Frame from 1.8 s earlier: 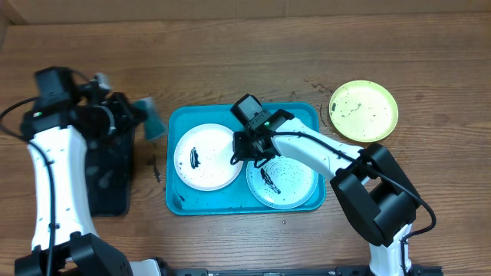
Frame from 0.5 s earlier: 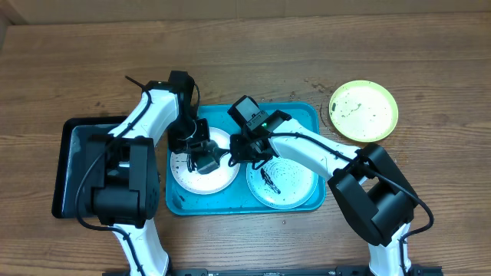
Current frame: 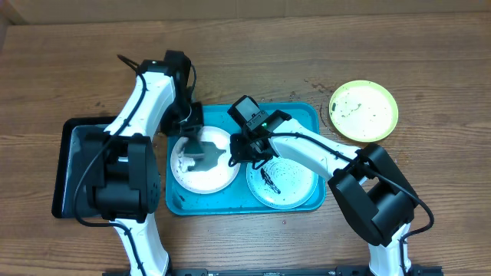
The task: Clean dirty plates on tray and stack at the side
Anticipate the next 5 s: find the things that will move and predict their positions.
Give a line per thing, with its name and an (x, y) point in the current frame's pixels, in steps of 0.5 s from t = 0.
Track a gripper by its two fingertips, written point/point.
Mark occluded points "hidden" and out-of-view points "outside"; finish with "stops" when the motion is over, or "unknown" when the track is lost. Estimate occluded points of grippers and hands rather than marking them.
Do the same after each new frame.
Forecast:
green sponge: (192, 143) (212, 161) (170, 155) (129, 148) (96, 147) (95, 161) stops
white plate: (206, 159) (206, 162) (209, 152) (212, 143) (213, 135) (206, 131) (211, 113) (238, 98) (352, 76) (369, 110) (364, 110)
robot's left gripper: (190, 138)/(190, 138) (210, 158)/(210, 158) (161, 160)/(161, 160) (142, 111)/(143, 110) (83, 141)/(83, 141) (84, 156)/(84, 156) stops
robot's right gripper: (240, 156)/(240, 156) (240, 156)/(240, 156) (234, 157)/(234, 157) (242, 138)/(242, 138) (242, 120)/(242, 120) (226, 117)/(226, 117) (222, 106)/(222, 106) (242, 114)/(242, 114) (393, 92)/(393, 92) (397, 117)/(404, 122) (319, 142)/(334, 144)

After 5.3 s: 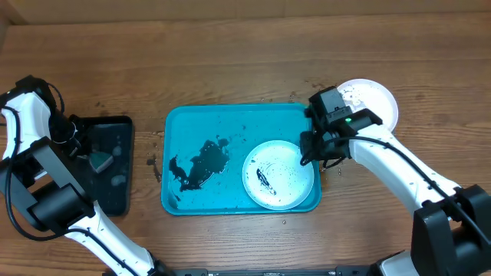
green sponge: (98, 161) (100, 160) (103, 156) (108, 145) (122, 128) (201, 127) (205, 138) (209, 150) (203, 153) (183, 143) (162, 133)
light blue plate: (278, 175) (278, 175) (267, 168) (246, 160) (234, 157) (236, 163) stops
robot's left gripper: (86, 153)/(86, 153) (86, 153)/(86, 153) (89, 150)/(89, 150) (99, 140)/(99, 140) (112, 123)/(112, 122) (216, 122)/(216, 122) (239, 157)/(239, 157) (214, 162)/(214, 162) (234, 145)/(234, 145) (222, 166)/(222, 166) (194, 121)/(194, 121)
robot's right gripper: (303, 152)/(315, 151) (303, 158)/(313, 156) (305, 167)/(307, 167) (275, 162)/(275, 162) (267, 158)/(267, 158) (269, 169)/(269, 169) stops

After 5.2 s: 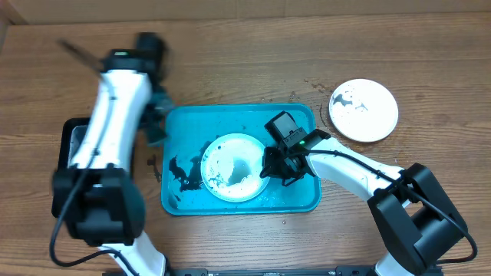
green sponge: (154, 129) (106, 155) (104, 166) stops
light blue plate: (236, 167) (236, 167) (241, 161) (253, 136) (256, 109) (253, 105) (249, 111) (256, 124) (297, 118) (338, 113) (364, 110)
robot's left gripper: (151, 123)/(151, 122) (93, 152)/(93, 152) (83, 163)/(102, 138) (85, 164)/(107, 134) stops
robot's right gripper: (270, 170)/(270, 170) (269, 170)/(269, 170) (271, 170)/(271, 170) (294, 125)/(294, 125) (282, 96)/(282, 96) (276, 90)/(276, 90) (273, 89)/(273, 89) (298, 97)/(298, 97) (414, 100)/(414, 100) (402, 114)/(407, 117) (380, 134)/(399, 146)

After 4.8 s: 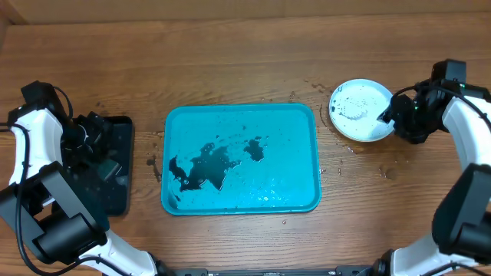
robot's left gripper: (86, 164)/(107, 134) (86, 164)/(107, 134) (86, 164)/(107, 134) (86, 163)/(107, 134) (86, 164)/(107, 134) (86, 164)/(107, 134) (86, 164)/(107, 134) (86, 164)/(107, 134) (85, 163)/(106, 133) (127, 126)/(164, 112) (141, 152)/(180, 147)
robot's right gripper: (378, 121)/(394, 132) (356, 162)/(392, 179) (354, 155)/(390, 172) (341, 163)/(377, 155) (342, 173)/(381, 156) (346, 162)/(385, 150) (360, 157)/(401, 155) stops

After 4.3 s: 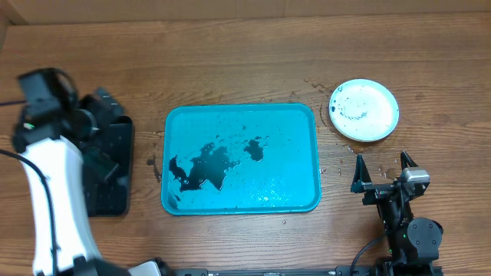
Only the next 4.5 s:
robot's left gripper: (89, 131)/(118, 103) (138, 142)/(178, 135) (144, 157)/(183, 156) (142, 166)/(181, 165) (133, 163)/(174, 160) stops

